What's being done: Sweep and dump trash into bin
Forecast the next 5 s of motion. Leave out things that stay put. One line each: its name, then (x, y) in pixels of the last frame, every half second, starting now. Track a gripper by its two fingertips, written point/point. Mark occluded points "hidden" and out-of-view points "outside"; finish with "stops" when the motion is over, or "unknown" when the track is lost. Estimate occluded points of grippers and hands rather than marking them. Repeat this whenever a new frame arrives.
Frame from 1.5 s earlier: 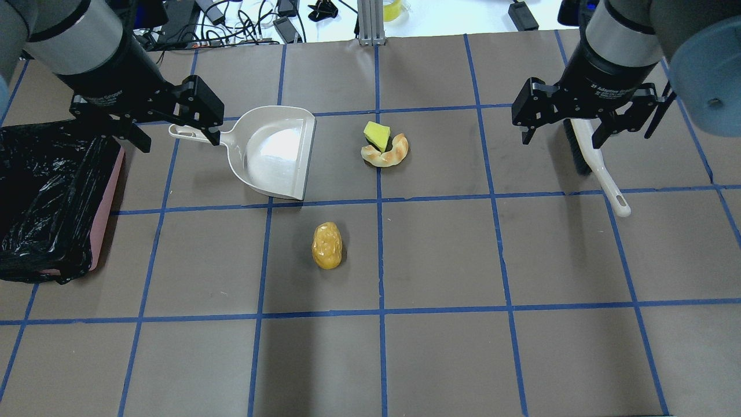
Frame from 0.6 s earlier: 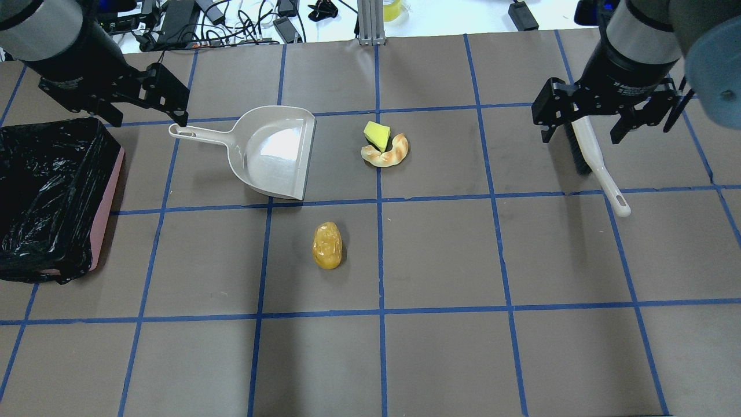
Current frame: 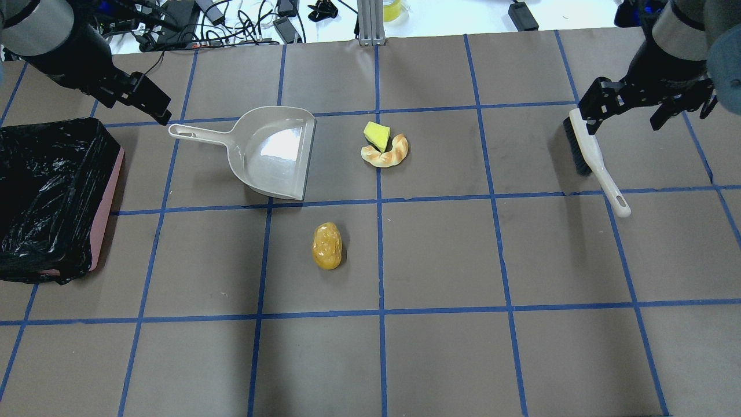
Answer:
white hand brush with black bristles: (593, 158) (593, 158) (593, 158) (593, 158) (593, 158) (593, 158) (593, 160) (584, 155) (543, 142) (475, 157) (428, 165)
robot's left gripper: (120, 102)/(166, 120) (143, 94)/(171, 125) (156, 102)/(168, 136) (170, 114)/(175, 147) (191, 104)/(190, 140) (195, 116)/(193, 151) (189, 114)/(188, 149) (190, 118)/(189, 151) (195, 127)/(194, 158) (199, 137)/(199, 150) (204, 136)/(204, 148)
robot's right gripper: (600, 130)/(658, 125) (612, 142)/(663, 136) (600, 169)/(645, 163) (596, 187)/(638, 183) (597, 193)/(632, 190) (601, 198)/(623, 196) (605, 202)/(618, 201) (600, 186)/(613, 184) (520, 186)/(533, 185) (450, 204)/(463, 204) (423, 207)/(435, 207)

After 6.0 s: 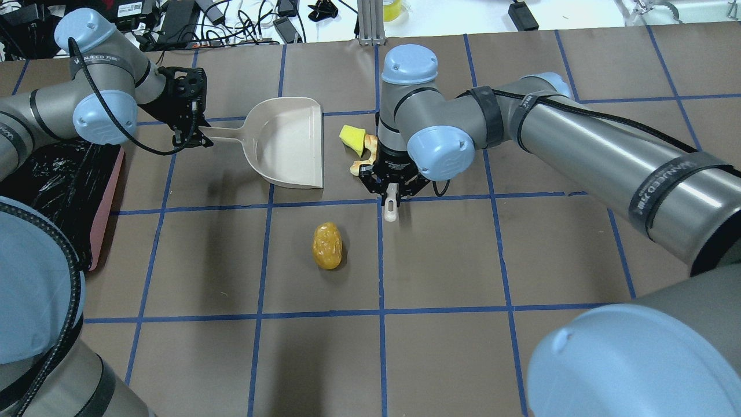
white dustpan: (271, 141) (273, 142) (273, 142) (273, 142) (267, 148) (252, 177) (246, 201) (247, 210) (246, 214) (243, 212) (240, 211)
white hand brush with black bristles: (387, 160) (353, 149) (322, 142) (302, 135) (317, 123) (355, 163) (368, 236) (360, 268) (345, 274) (326, 257) (308, 240)
yellow sponge piece: (353, 139) (326, 133) (281, 128) (276, 126) (271, 131) (258, 158) (253, 181) (254, 191) (255, 196) hidden hidden
croissant: (368, 156) (343, 146) hidden hidden (287, 142) (277, 167) (274, 191) (274, 200) (274, 204) hidden hidden
robot's left gripper: (211, 134)/(211, 146) (213, 135)/(212, 147) (213, 136)/(213, 148) (213, 136)/(213, 148) (205, 140)/(204, 153) (190, 166)/(189, 179) (186, 191)/(184, 205) (183, 204)/(181, 218) stops
robot's right gripper: (386, 204)/(398, 204) (349, 192)/(361, 194) (317, 184)/(328, 187) (291, 176)/(302, 179) (314, 165)/(326, 168) (349, 205)/(363, 208) (365, 277)/(379, 279) (351, 316)/(364, 317) (338, 319)/(351, 320) (289, 298)/(302, 301) (264, 279)/(277, 281)

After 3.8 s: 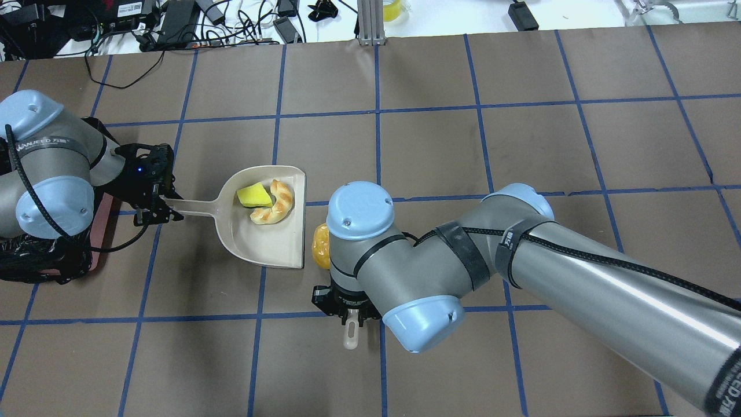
white dustpan: (248, 214) (244, 213) (241, 211) (238, 210) (225, 195) (213, 190) (209, 186) (206, 173) (198, 159) (108, 130) (17, 157)
white hand brush with black bristles: (353, 281) (334, 264) (316, 247) (297, 230) (347, 189) (434, 150) (550, 114) (577, 126) (587, 132) (596, 140) (595, 142)
yellow sponge piece: (255, 196) hidden hidden hidden (229, 176) (217, 171) (213, 168) (208, 155) (198, 143) (110, 117) (10, 145)
croissant: (274, 204) hidden hidden hidden (251, 183) (239, 178) (236, 174) (233, 160) (222, 146) (136, 117) (28, 141)
golden-brown potato: (328, 246) hidden hidden hidden (250, 216) (244, 210) (248, 206) (246, 192) (238, 176) (155, 139) (45, 159)
robot's left gripper: (184, 206)/(182, 220) (184, 206)/(183, 220) (183, 205)/(181, 219) (175, 201)/(174, 215) (160, 189)/(160, 203) (148, 184)/(149, 198) (146, 183)/(147, 197) (143, 177)/(145, 191) (106, 161)/(109, 175) (8, 159)/(14, 171) outside
robot's right gripper: (347, 321)/(360, 322) (311, 309)/(324, 311) (269, 284)/(281, 287) (278, 274)/(291, 276) (346, 231)/(361, 232) (466, 172)/(481, 172) (552, 159)/(567, 159) (586, 168)/(600, 168) (597, 175)/(610, 175) (605, 180)/(618, 180) (604, 182)/(616, 181)

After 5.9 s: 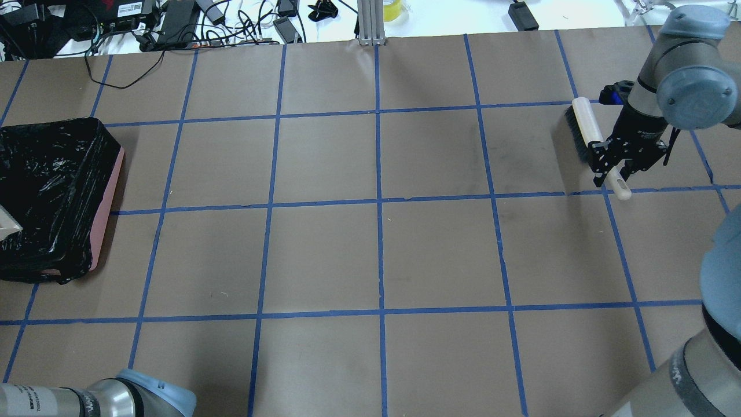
white dustpan: (0, 215) hidden hidden hidden (31, 146) (120, 114) (194, 114) (237, 124) (249, 137) (242, 144) (242, 148)
croissant: hidden hidden (28, 221) (41, 219) (50, 218) stops
robot's left gripper: outside outside outside outside outside (36, 79)/(35, 96) (122, 83)/(121, 98) (175, 99)/(173, 114) (190, 116)/(187, 130) (195, 115)/(192, 133) (197, 112)/(191, 146)
robot's right gripper: (599, 184)/(617, 184) (592, 180)/(628, 179) (598, 173)/(638, 172) (609, 153)/(659, 152) (622, 124)/(683, 120) (567, 122)/(632, 118) (516, 139)/(578, 133) (502, 144)/(562, 138) stops

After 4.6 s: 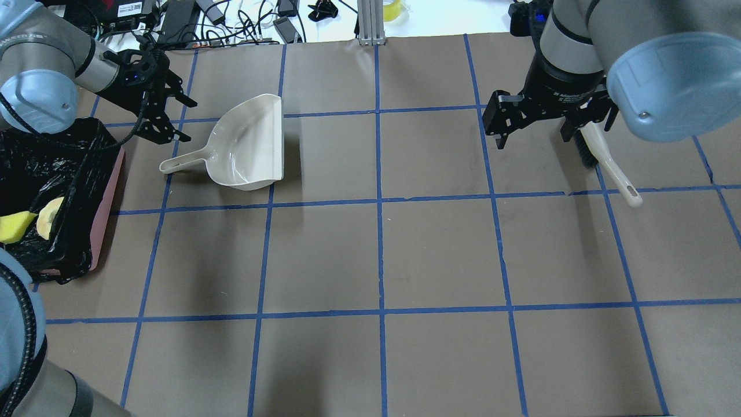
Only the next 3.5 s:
robot's left gripper: (196, 113)/(192, 138) (196, 111)/(190, 145) (191, 106)/(187, 143) (179, 90)/(188, 127) (165, 98)/(191, 130) (162, 110)/(207, 133) (142, 110)/(201, 111) (141, 123)/(200, 116)

